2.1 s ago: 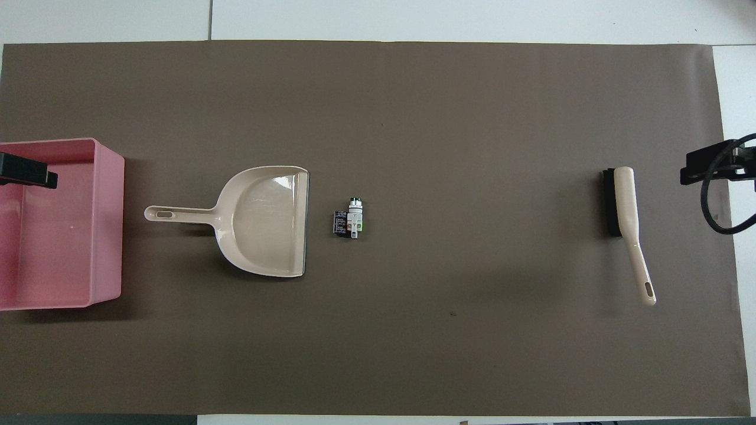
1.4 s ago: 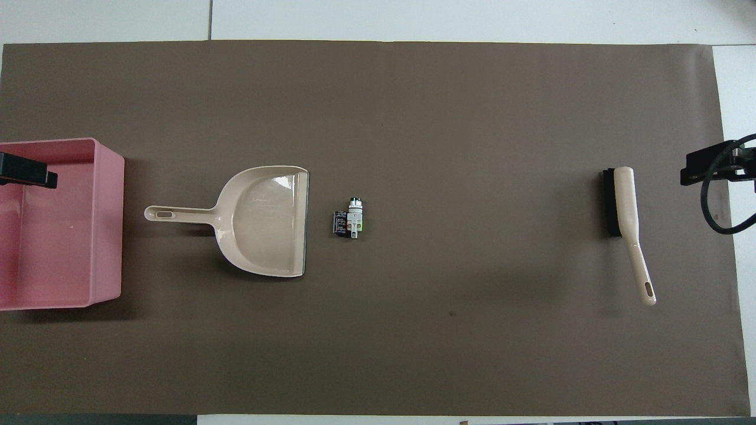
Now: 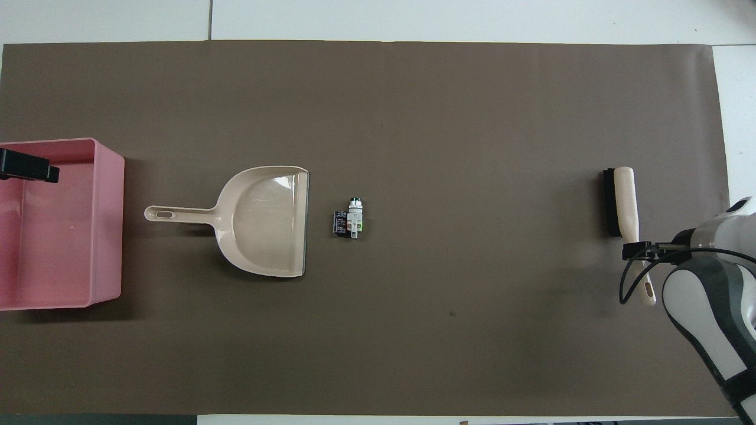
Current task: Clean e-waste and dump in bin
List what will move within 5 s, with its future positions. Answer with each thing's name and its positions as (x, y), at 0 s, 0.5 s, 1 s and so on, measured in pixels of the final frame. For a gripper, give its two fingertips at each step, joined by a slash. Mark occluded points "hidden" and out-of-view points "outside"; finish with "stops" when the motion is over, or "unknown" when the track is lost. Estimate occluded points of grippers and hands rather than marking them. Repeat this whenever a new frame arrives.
beige dustpan: (248, 220) (248, 220) (248, 220) (248, 220) (248, 218) (248, 214) (246, 213) (255, 224) (265, 227) (263, 230) (254, 231)
beige hand brush: (627, 227) (627, 227) (627, 227) (628, 223) (610, 213) (547, 210) (486, 205) (406, 229) (343, 246) (294, 245) (357, 220)
white and green push-button switch: (356, 217) (356, 217) (356, 217) (356, 217) (356, 217) (356, 217) (356, 217) (353, 218) (324, 226) (264, 231) (256, 230)
small black electronic component: (340, 223) (340, 223) (340, 223) (340, 223) (340, 223) (340, 223) (340, 223) (338, 223) (312, 230) (253, 251) (244, 251)
robot's left gripper: (47, 173)/outside (71, 205)/(36, 160) (135, 228)/(126, 178) (180, 236)/(176, 192) (189, 237)/(184, 195) (189, 225)/(187, 209) (180, 217)/(179, 202) (194, 226)/(195, 211) (203, 231)/(204, 215) (203, 234)/(203, 219) (195, 234)/(196, 219)
robot's right gripper: (672, 257)/(626, 253) (663, 264)/(621, 261) (655, 264)/(623, 262) (642, 262)/(629, 261) (631, 244)/(618, 244) (566, 246)/(553, 249) (508, 237)/(495, 240) (430, 262)/(418, 266) (372, 290)/(360, 293) (304, 288)/(292, 291) (356, 268)/(341, 269)

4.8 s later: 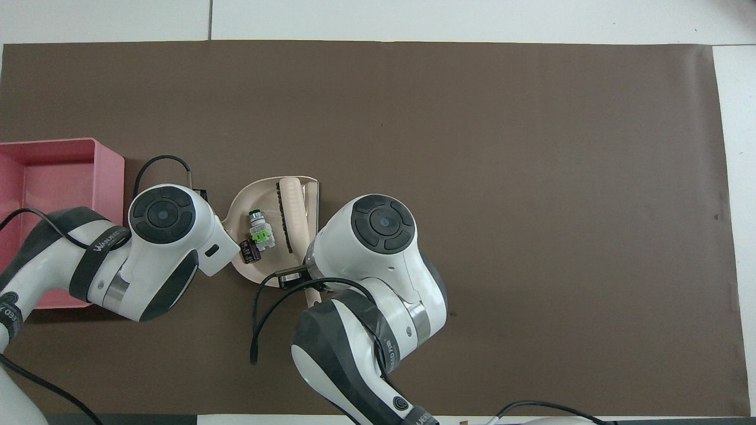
beige dustpan: (259, 230) (236, 228) (170, 218) (68, 207) (13, 209) (2, 225) (5, 237) (1, 201) (0, 190) (31, 208) (161, 219)
beige hand brush: (298, 235) (458, 205) (580, 200) (611, 212) (624, 221) stops
white and green push-button switch: (261, 230) (236, 227) (168, 218) (63, 212) hidden hidden (5, 223) (75, 188) (85, 183) hidden hidden
small black electronic component: (249, 251) (224, 249) (156, 243) (55, 239) hidden hidden (1, 246) hidden hidden hidden hidden
robot's left gripper: (199, 234)/(199, 219) (179, 231)/(180, 216) (97, 218)/(98, 201) outside outside outside outside outside outside outside (81, 211)/(84, 193)
robot's right gripper: (313, 281)/(300, 284) (480, 243)/(465, 243) (618, 241)/(604, 242) (642, 248)/(629, 248) (644, 257)/(631, 258) (681, 231)/(638, 232) outside/(703, 181) outside/(727, 171) outside/(708, 170) outside/(699, 169) outside/(692, 170)

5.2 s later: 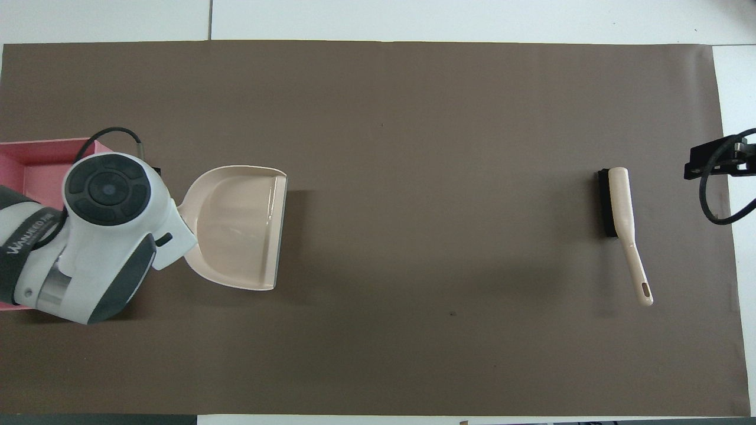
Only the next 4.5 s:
beige dustpan: (221, 224) (276, 233) stops
robot's left gripper: (145, 220)/(148, 203) (211, 226)/(214, 210) (206, 237)/(211, 200) (149, 243)/(122, 202) (119, 247)/(67, 233) (76, 207)/(20, 214) (30, 182)/outside (37, 185)/outside stops

